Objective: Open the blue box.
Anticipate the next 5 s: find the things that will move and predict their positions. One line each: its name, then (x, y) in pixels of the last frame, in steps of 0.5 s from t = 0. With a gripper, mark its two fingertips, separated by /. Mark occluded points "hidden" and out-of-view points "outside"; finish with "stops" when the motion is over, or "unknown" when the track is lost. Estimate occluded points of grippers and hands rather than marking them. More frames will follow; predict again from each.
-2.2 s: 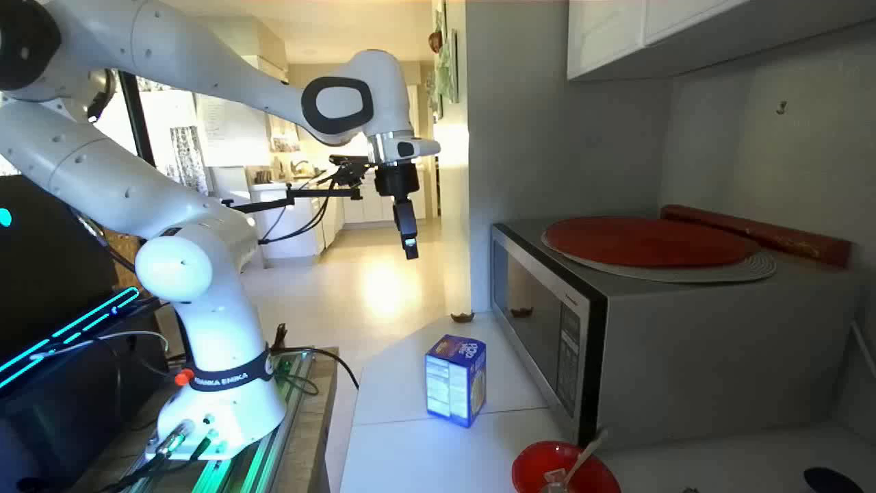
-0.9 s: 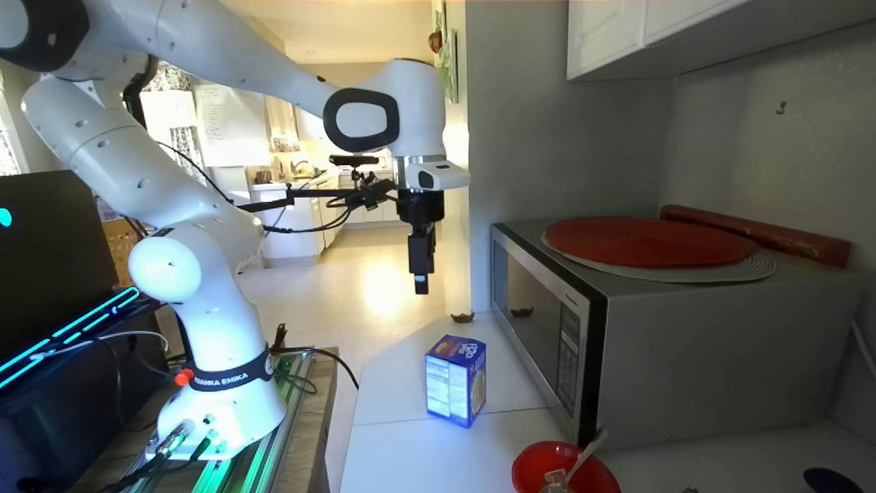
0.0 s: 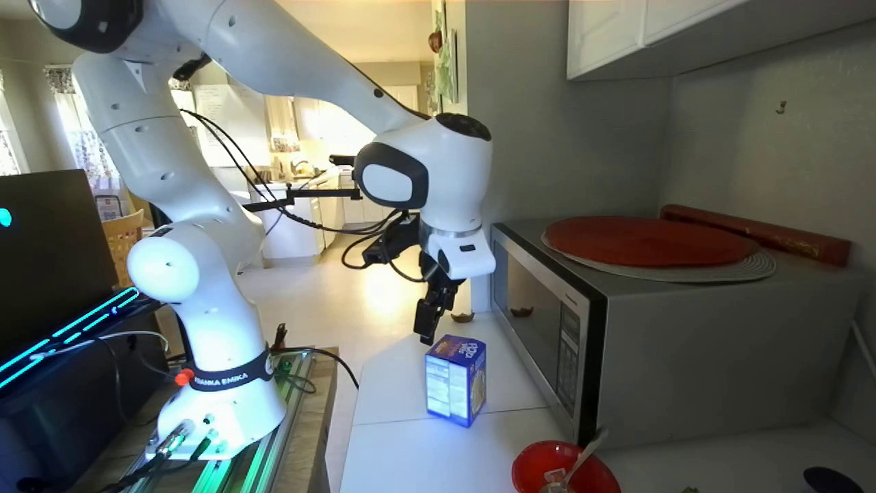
gripper: (427, 343)/(446, 312) (439, 337)/(459, 304) (436, 348)/(463, 308) (435, 351)/(464, 311) (435, 351)/(464, 311) (422, 352)/(453, 314) (428, 362)/(458, 323) (415, 369)/(436, 327) (419, 361)/(431, 317) (452, 364)/(459, 319) (458, 384)/(466, 337)

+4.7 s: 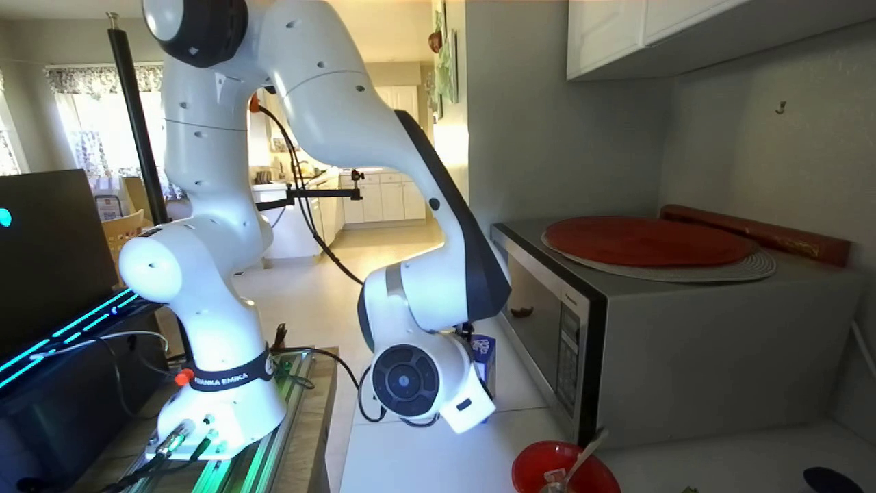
gripper: (458, 380)/(466, 334) (457, 382)/(466, 336) (462, 377)/(469, 331) (469, 370)/(473, 337) (471, 358)/(472, 351) (468, 363)/(469, 356) (460, 373)/(464, 351) (461, 367)/(463, 353) (462, 365)/(464, 351) stops

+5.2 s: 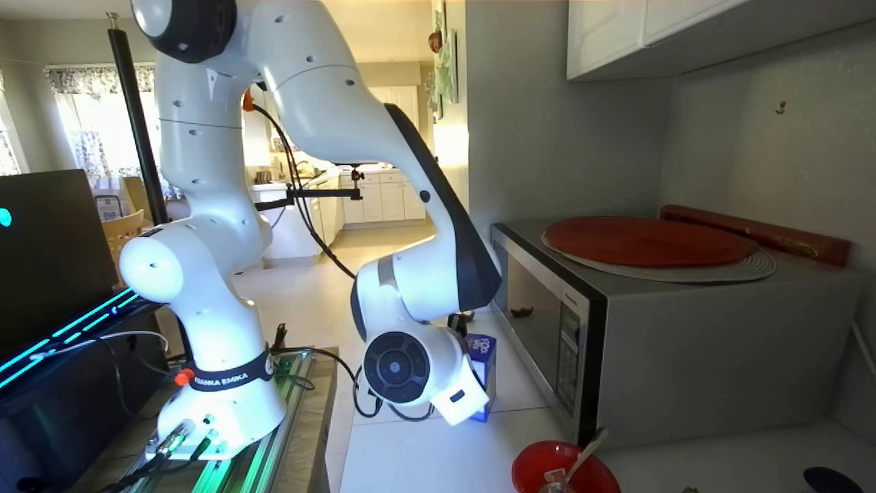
gripper: (458, 359)/(459, 348) (462, 355)/(464, 343) (468, 349)/(469, 343) (469, 345)/(470, 340) (474, 336)/(474, 335) (482, 328)/(483, 326) (480, 345)/(484, 320) (475, 375)/(483, 326) (439, 383)/(446, 328) (405, 326)/(397, 276) (420, 275)/(399, 235)

